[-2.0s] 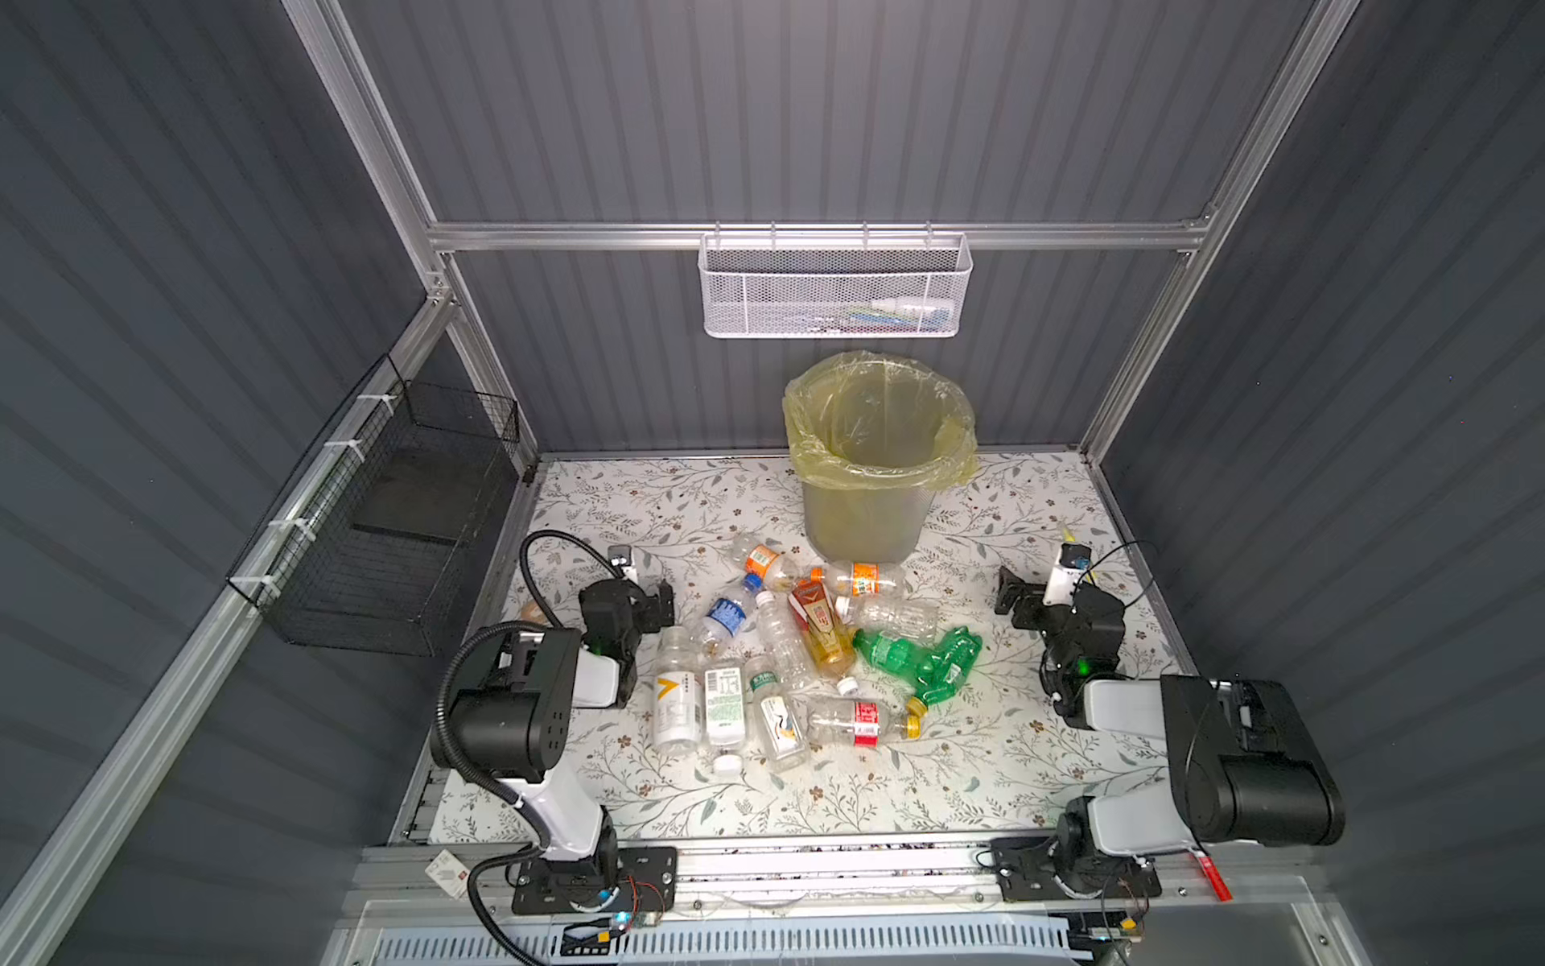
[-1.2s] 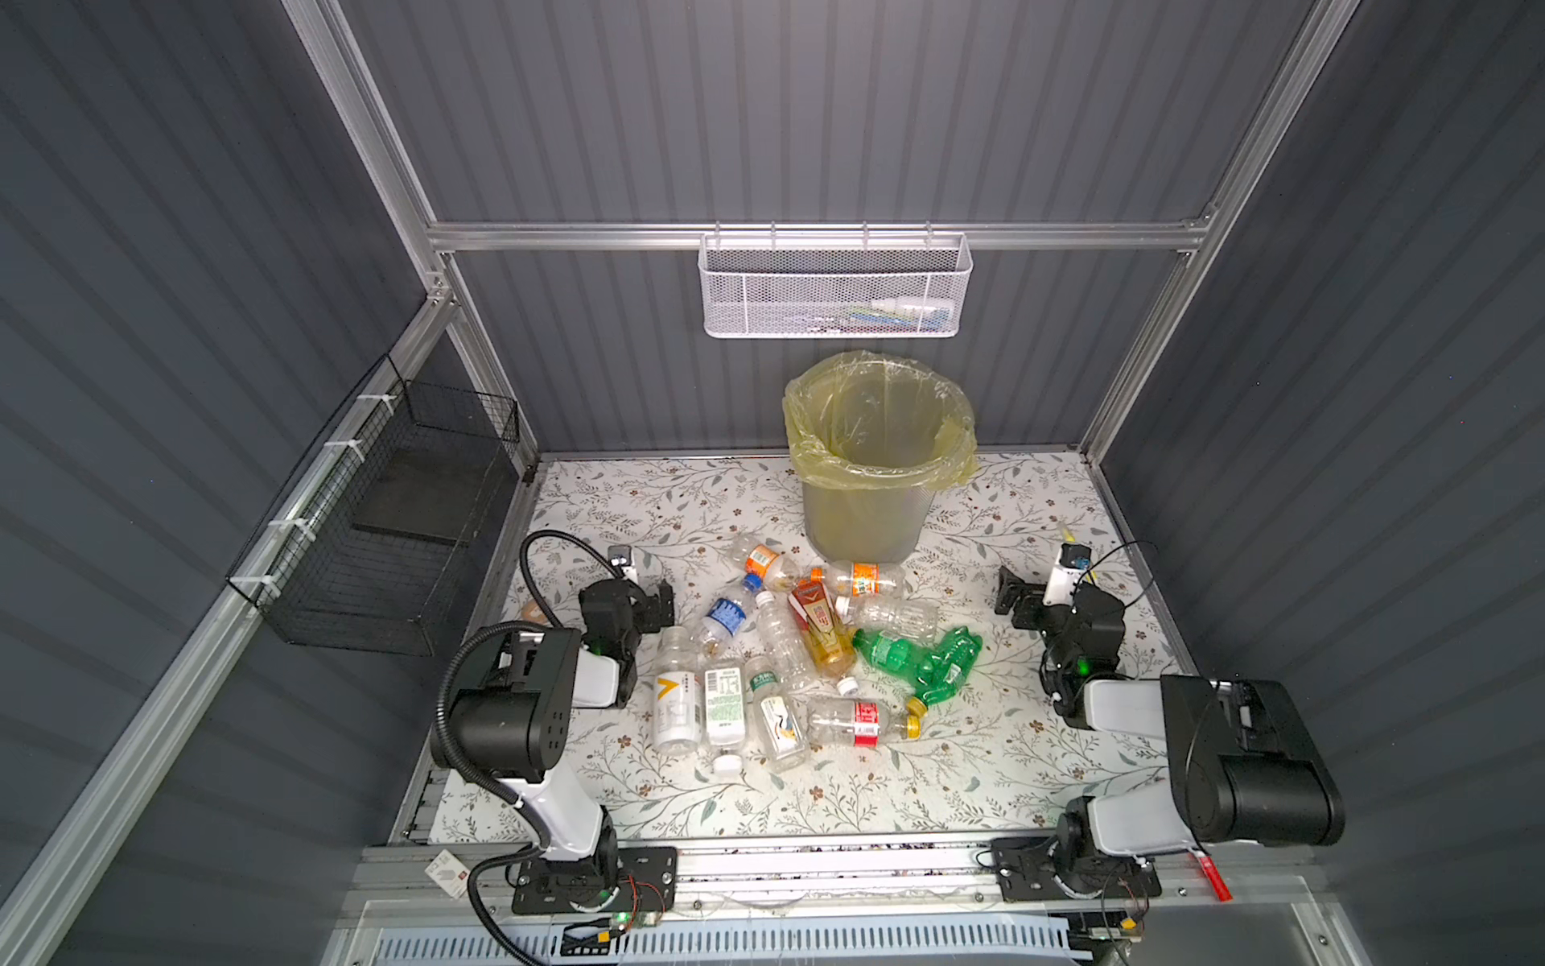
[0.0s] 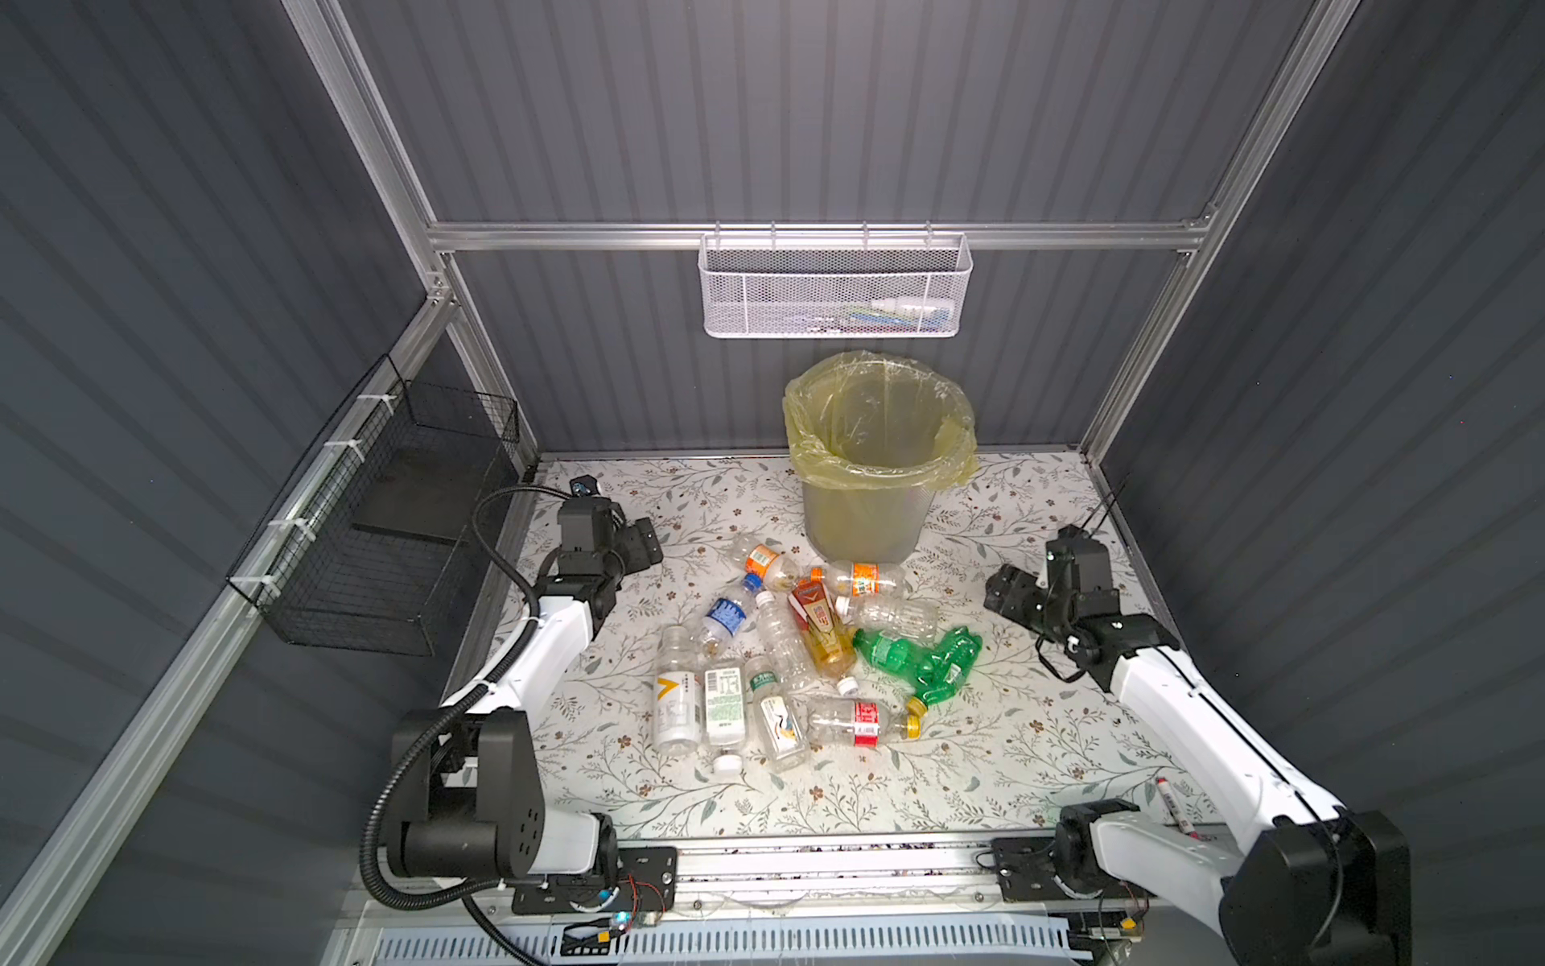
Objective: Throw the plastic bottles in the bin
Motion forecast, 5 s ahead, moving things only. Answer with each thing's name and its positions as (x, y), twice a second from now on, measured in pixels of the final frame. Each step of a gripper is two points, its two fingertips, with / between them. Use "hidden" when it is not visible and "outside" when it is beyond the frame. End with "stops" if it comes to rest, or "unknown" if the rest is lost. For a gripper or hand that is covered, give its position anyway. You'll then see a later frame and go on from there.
crumpled green bottle with yellow cap: (949, 664) (949, 664) (949, 664) (981, 677) (1002, 611) (997, 435) hidden hidden hidden hidden hidden
clear bottle with blue label and cap: (729, 613) (729, 613) (729, 613) (729, 613) (729, 613) (729, 613) (729, 613) (729, 613) (719, 607) (706, 588) (658, 561)
robot's left gripper: (605, 545)/(655, 530) (628, 556)/(675, 541) (632, 557)/(677, 543) (640, 562)/(682, 548) (658, 564)/(699, 551) (665, 569)/(709, 557) (669, 587)/(720, 574) (701, 609)/(750, 607) (710, 615)/(745, 617) (708, 588)/(738, 589) (660, 585)/(686, 574)
robot's right gripper: (990, 583)/(1033, 604) (945, 639)/(984, 668) (940, 640)/(972, 668) (983, 649)/(1007, 676) (1028, 648)/(1052, 676) (1030, 438)/(1057, 461) (1011, 460)/(1052, 499) (1012, 572)/(1055, 612) (1008, 567)/(1050, 604) (1007, 569)/(1049, 606) (1002, 583)/(1041, 619)

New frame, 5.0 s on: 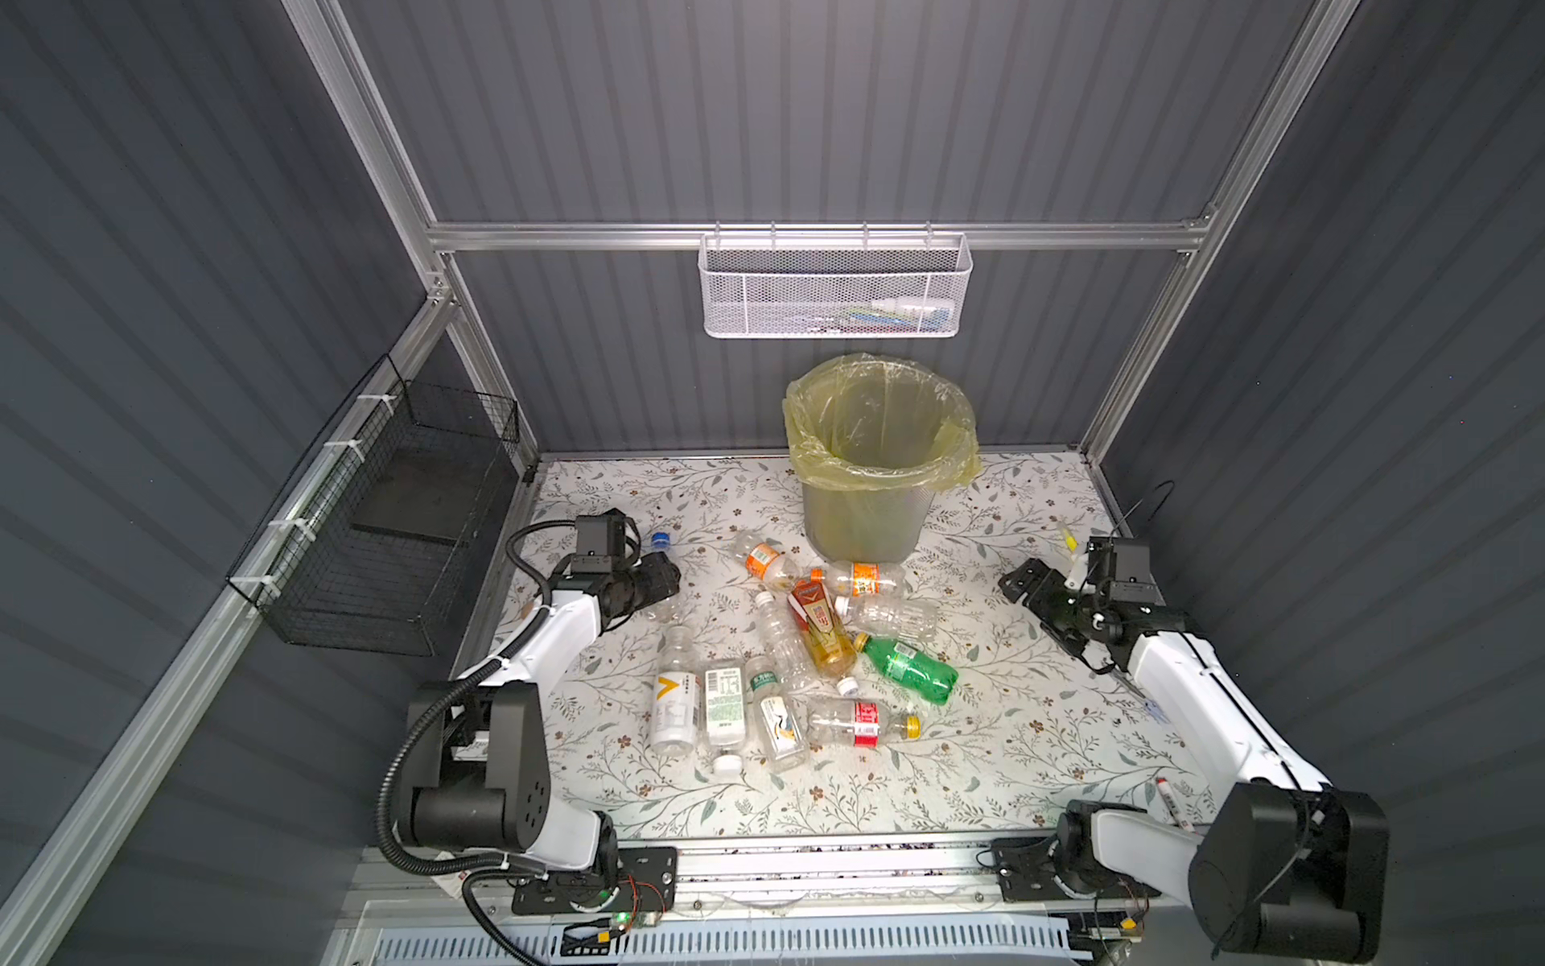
clear bottle with blue label and cap: (652, 575) (744, 367) (910, 444) hidden hidden hidden hidden hidden hidden hidden hidden
green soda bottle with yellow cap: (910, 667) (910, 667) (910, 667) (910, 667) (910, 667) (906, 671) (912, 664) (980, 664) (1019, 560) (897, 456) hidden
robot's left gripper: (657, 585)/(684, 574) (729, 373)/(767, 362) (709, 416)/(754, 396) (634, 566)/(679, 537) (643, 577)/(685, 548) (643, 575)/(685, 546) (644, 580)/(686, 552) (644, 587)/(687, 560) (644, 601)/(687, 573) (635, 652)/(682, 622) (660, 682)/(708, 656)
robot's right gripper: (1002, 581)/(1042, 618) (995, 581)/(1032, 617) (991, 586)/(1030, 620) (923, 646)/(968, 649) (884, 669)/(926, 648) (887, 688)/(920, 667) (896, 675)/(924, 660) (983, 642)/(1011, 653) (1002, 551)/(1025, 568) (1021, 435)/(1053, 474) (1015, 552)/(1048, 594)

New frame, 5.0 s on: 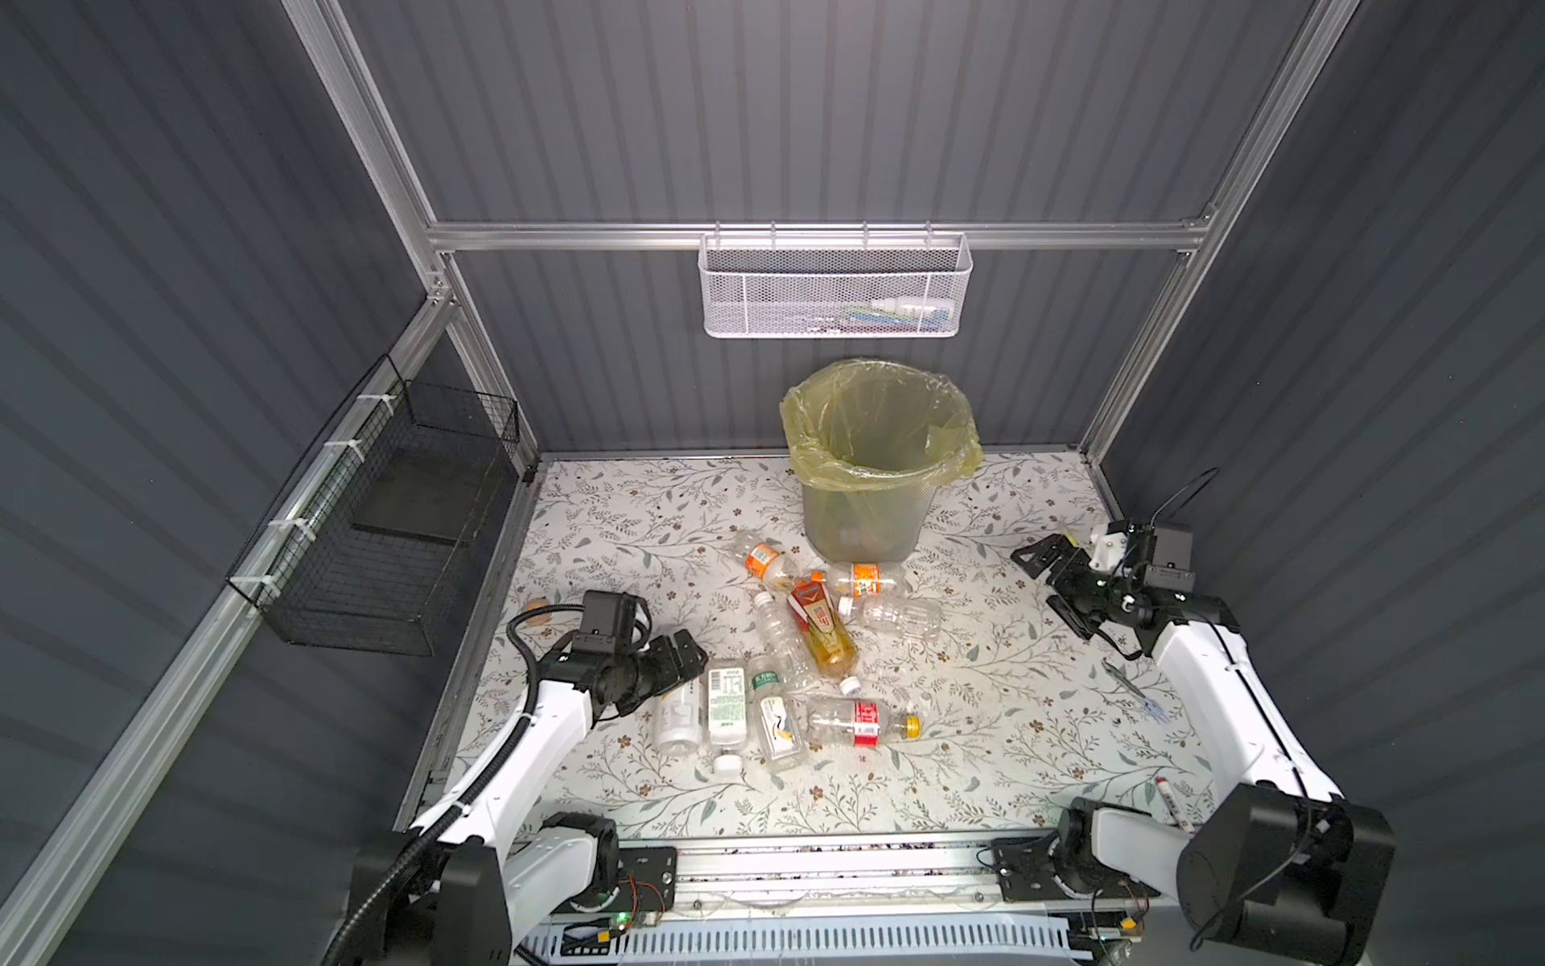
bottle with white and yellow label: (676, 696) (673, 696) (673, 690) (691, 507) (886, 411) (877, 452) (874, 466) stops
clear unlabelled bottle with white cap: (896, 618) (896, 618) (896, 618) (896, 618) (896, 618) (896, 618) (896, 618) (896, 618) (896, 621) (913, 623) (1007, 620)
robot's left gripper: (660, 685)/(708, 659) (663, 700)/(700, 679) (666, 690)/(696, 672) (682, 511)/(709, 495) (745, 372)/(788, 353) (640, 473)/(686, 449) (654, 553)/(698, 530) (655, 579)/(699, 555) (655, 576)/(699, 553) (656, 582)/(700, 559) (664, 592)/(705, 569)
robot's right gripper: (1015, 555)/(1047, 597) (1008, 566)/(1047, 602) (994, 582)/(1033, 615) (989, 590)/(1025, 624) (976, 589)/(1009, 623) (945, 605)/(986, 621) (899, 618)/(939, 591) (884, 633)/(912, 596) (888, 642)/(911, 612) (904, 645)/(926, 626) (988, 633)/(1015, 645)

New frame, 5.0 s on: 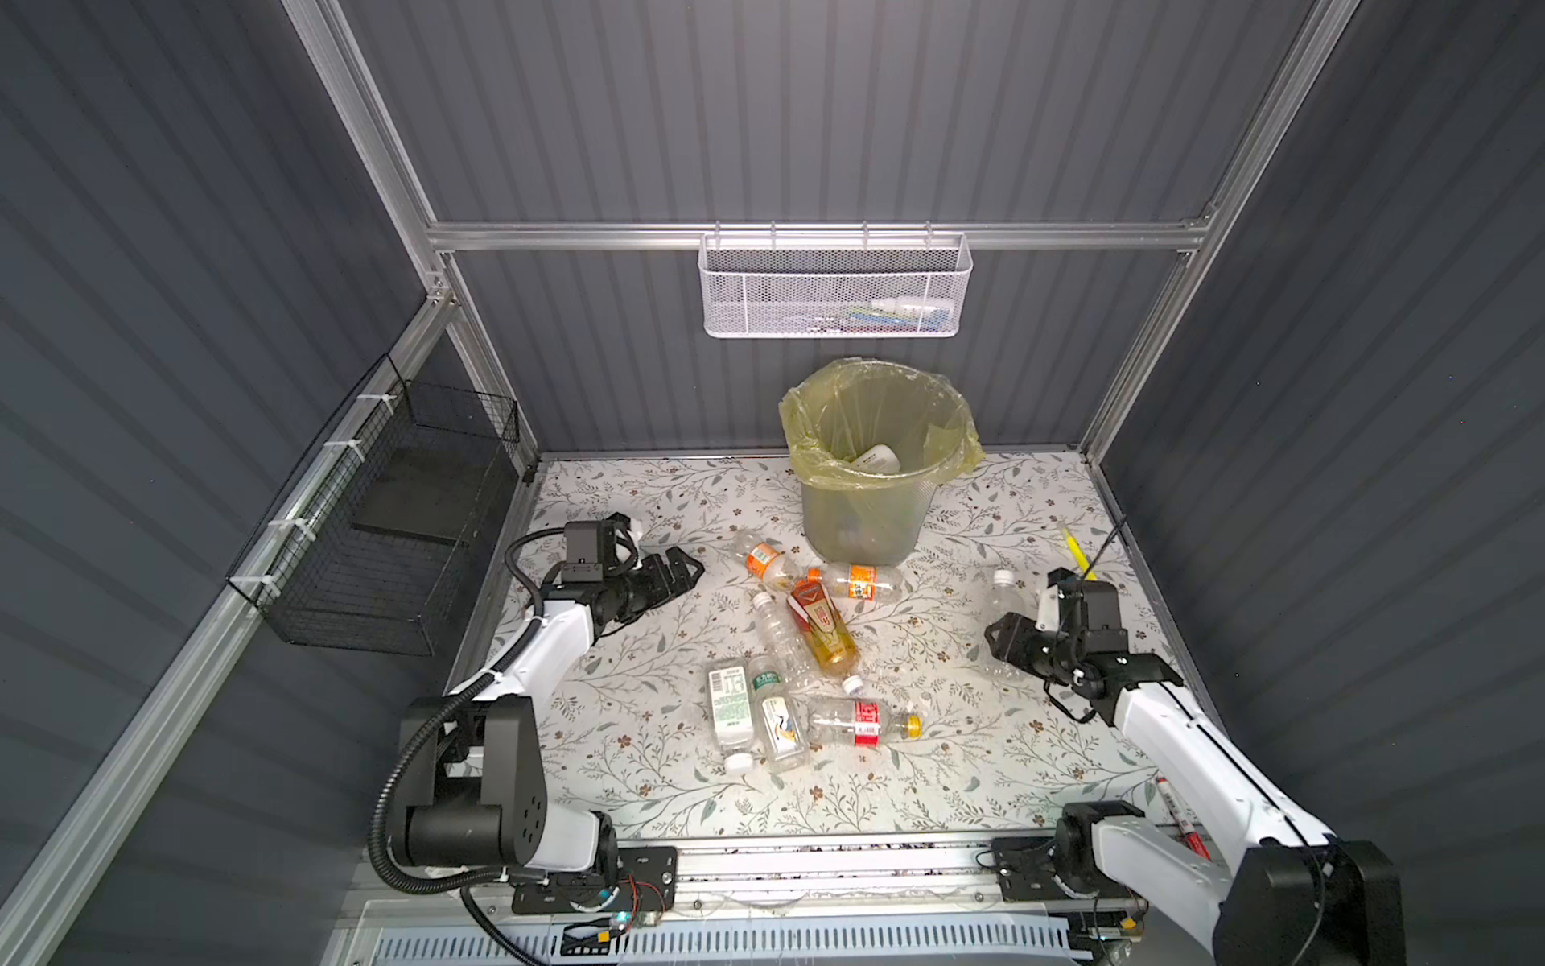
clear unlabelled bottle with white cap: (1007, 621) (1026, 442) (898, 423) hidden hidden hidden hidden hidden hidden hidden hidden
square bottle with white and green label: (731, 712) (731, 712) (731, 712) (731, 712) (728, 714) (704, 681) (691, 657) (699, 623) (754, 428) (891, 447) (876, 449)
robot's left gripper: (664, 592)/(705, 569) (679, 619)/(721, 597) (681, 656)/(728, 635) (705, 687)/(755, 669) (705, 699)/(752, 686) (698, 678)/(738, 668) (672, 636)/(724, 625) (674, 670)/(712, 661) (724, 482)/(761, 471) (736, 395)/(785, 377) (647, 560)/(696, 536)
robot's right gripper: (988, 633)/(1015, 645) (1005, 451)/(1035, 465) (1017, 458)/(1057, 491) (1005, 564)/(1042, 599) (1006, 561)/(1043, 595) (1005, 564)/(1042, 598) (1003, 567)/(1039, 602) (1001, 571)/(1036, 606) (999, 574)/(1033, 609) (990, 578)/(1023, 612) (904, 625)/(945, 623)

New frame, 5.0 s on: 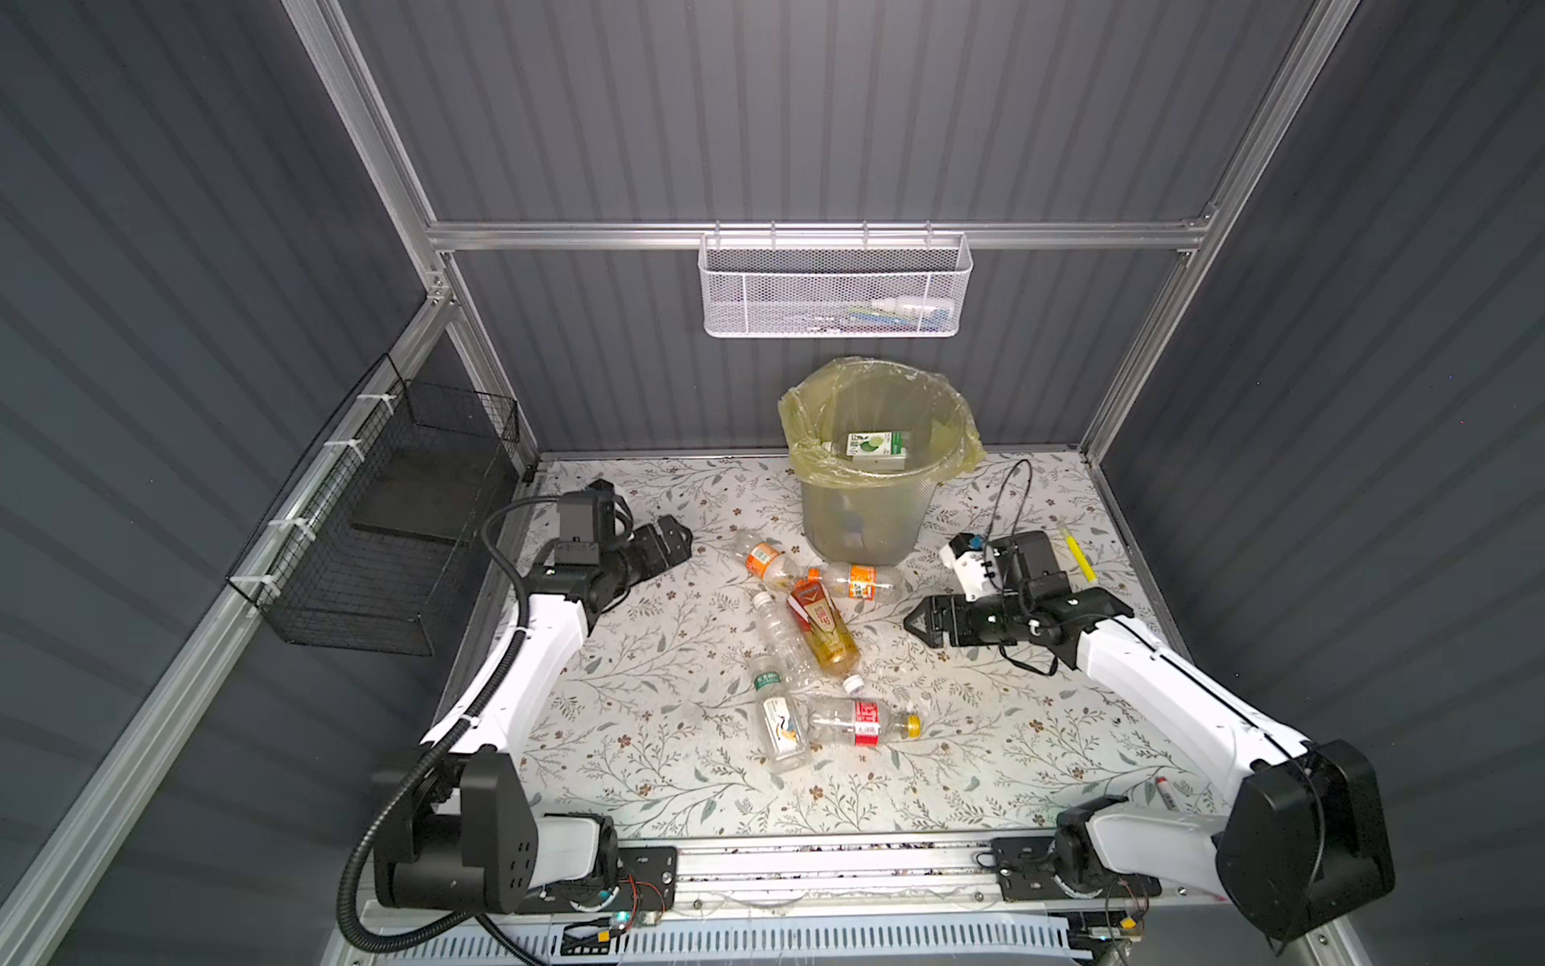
clear bottle with red label and yellow cap: (862, 722) (862, 722) (862, 722) (862, 722) (891, 705) (990, 664) (1004, 457) (987, 387) (1027, 424) (1091, 453) (1079, 463)
robot's left gripper: (647, 560)/(695, 535) (658, 577)/(704, 553) (662, 588)/(707, 564) (662, 592)/(708, 568) (663, 594)/(708, 571) (665, 595)/(710, 571) (668, 601)/(712, 578) (689, 622)/(737, 605) (705, 628)/(755, 614) stops
robot's right gripper: (905, 625)/(945, 623) (863, 734)/(893, 695) (849, 746)/(869, 700) (843, 743)/(858, 711) (869, 708)/(890, 685) (982, 650)/(1004, 665) (997, 479)/(1020, 501) (990, 465)/(1014, 504) (1037, 516)/(1062, 559) (1085, 499)/(1109, 548) (1124, 480)/(1146, 529)

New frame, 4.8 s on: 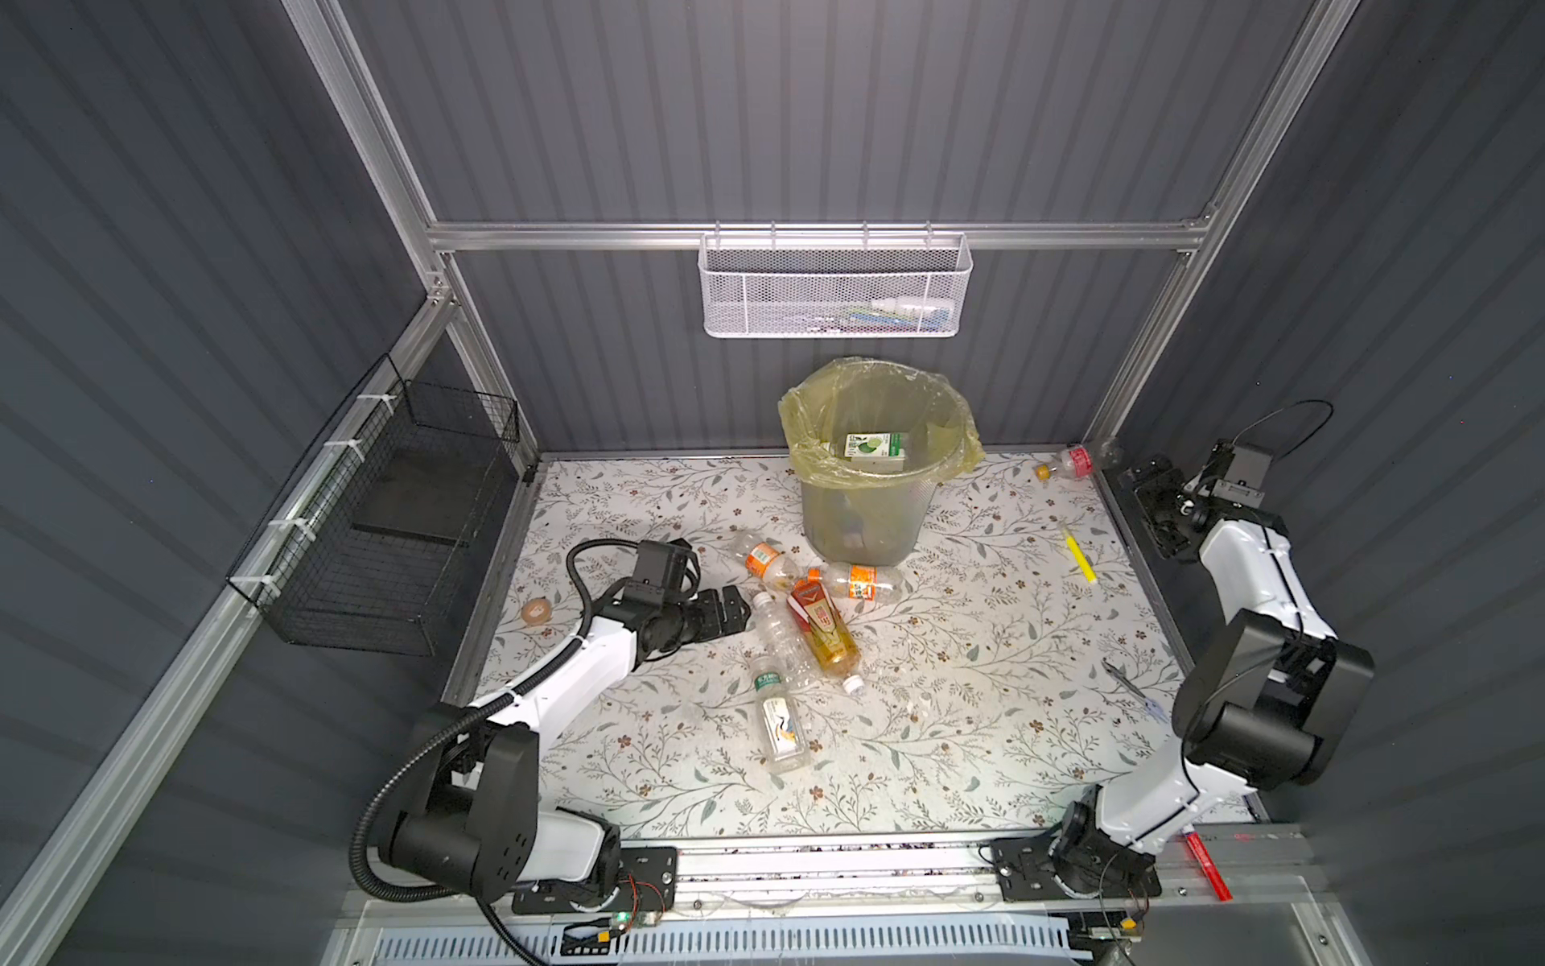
clear bottle with red label and yellow cap: (1079, 461) (1079, 465) (1081, 471) (1083, 475) (1084, 479) (1086, 488) (1101, 514) (1112, 538) stops
robot's right gripper: (1121, 473)/(1148, 522) (1109, 466)/(1123, 513) (1084, 446)/(1095, 491) (1086, 448)/(1097, 492) (1084, 460)/(1097, 499) (1083, 471)/(1099, 506) (1106, 511)/(1124, 552) (1117, 503)/(1130, 551) (1126, 517)/(1136, 569) (1121, 514)/(1132, 564) (1110, 521)/(1124, 562)

